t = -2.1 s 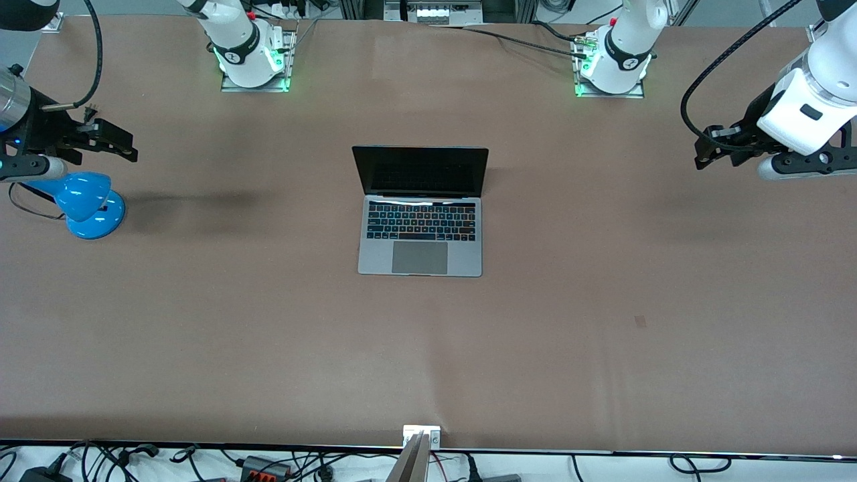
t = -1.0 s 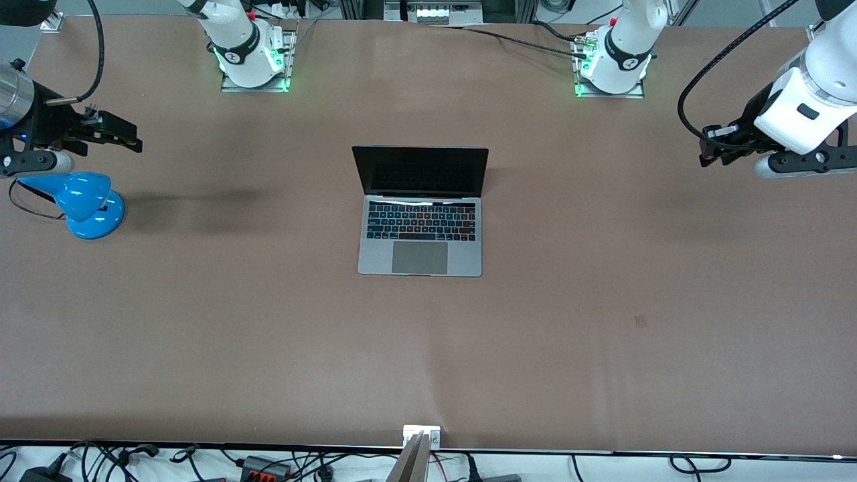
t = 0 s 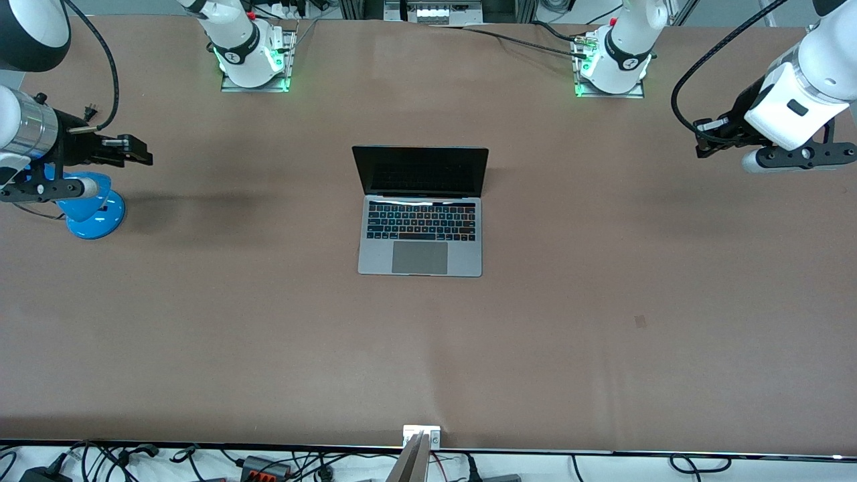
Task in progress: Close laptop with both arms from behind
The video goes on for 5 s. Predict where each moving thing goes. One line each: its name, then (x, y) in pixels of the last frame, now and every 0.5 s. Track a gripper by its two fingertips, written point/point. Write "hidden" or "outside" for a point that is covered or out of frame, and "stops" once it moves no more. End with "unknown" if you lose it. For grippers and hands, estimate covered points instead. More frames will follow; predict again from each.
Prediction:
robot's left gripper: (697, 153)/(700, 153) (683, 147)/(684, 147) (628, 138)/(628, 138) (594, 133)/(595, 133) (574, 128)/(575, 128) (552, 123)/(553, 124) (515, 115)/(516, 115) (489, 119)/(489, 119) (487, 130)/(487, 130) (477, 146)/(478, 146) (474, 153)/(474, 153)
robot's right gripper: (124, 162)/(150, 160) (141, 153)/(142, 152) (145, 154)/(145, 154) (150, 162)/(150, 162) (153, 158)/(154, 158) (189, 135)/(190, 134) (250, 129)/(251, 129) (312, 122)/(312, 122) (345, 125)/(345, 125) (372, 142)/(373, 142) (381, 163)/(381, 163)

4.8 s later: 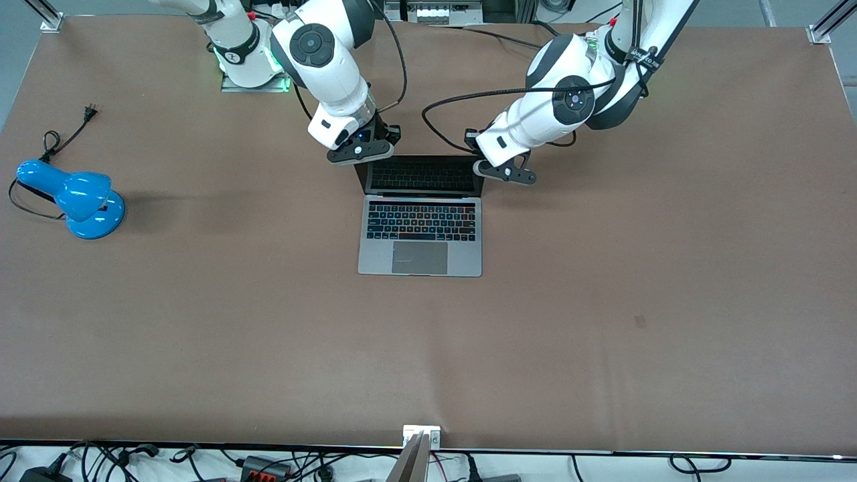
silver laptop: (420, 216) (420, 223) (420, 230) stops
robot's left gripper: (475, 151)/(475, 151) (475, 161)/(475, 161) (476, 183)/(477, 183) (478, 193)/(478, 194) (477, 209)/(478, 209) (474, 218)/(475, 218) (476, 229)/(476, 229) (471, 240)/(472, 240) (467, 246)/(467, 247) stops
robot's right gripper: (382, 156)/(382, 156) (380, 170)/(380, 170) (378, 181)/(379, 181) (374, 196)/(374, 196) (379, 213)/(379, 213) (379, 229)/(380, 229) (376, 246)/(376, 246) (377, 250)/(377, 250) (378, 253)/(378, 253) (378, 253)/(378, 253) (367, 254)/(368, 254)

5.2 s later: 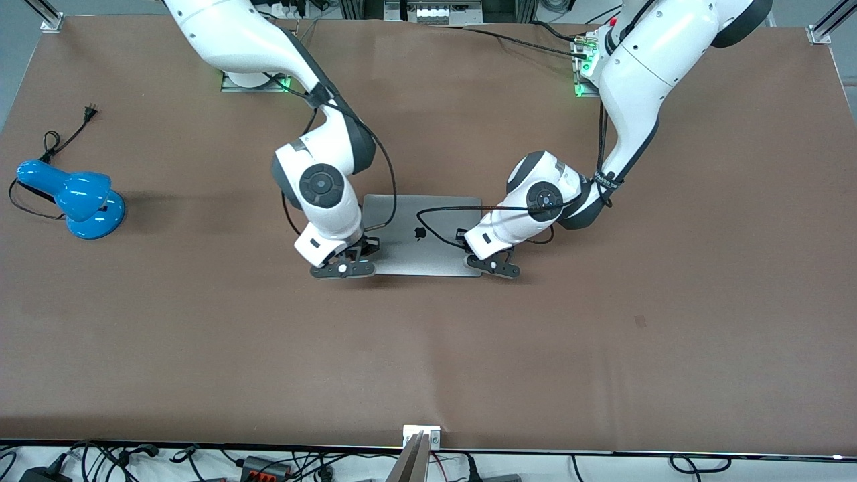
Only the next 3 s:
robot's left gripper: (466, 250)/(466, 250) (489, 251)/(490, 251) (554, 230)/(555, 230) (651, 187)/(653, 187) (683, 164)/(697, 165) (665, 165)/(714, 168) (670, 167)/(721, 168)
robot's right gripper: (354, 258)/(354, 258) (293, 242)/(293, 242) (205, 214)/(219, 213) (108, 197)/(157, 193) (71, 176)/(124, 175) (58, 163)/(109, 162) (58, 157)/(111, 158)

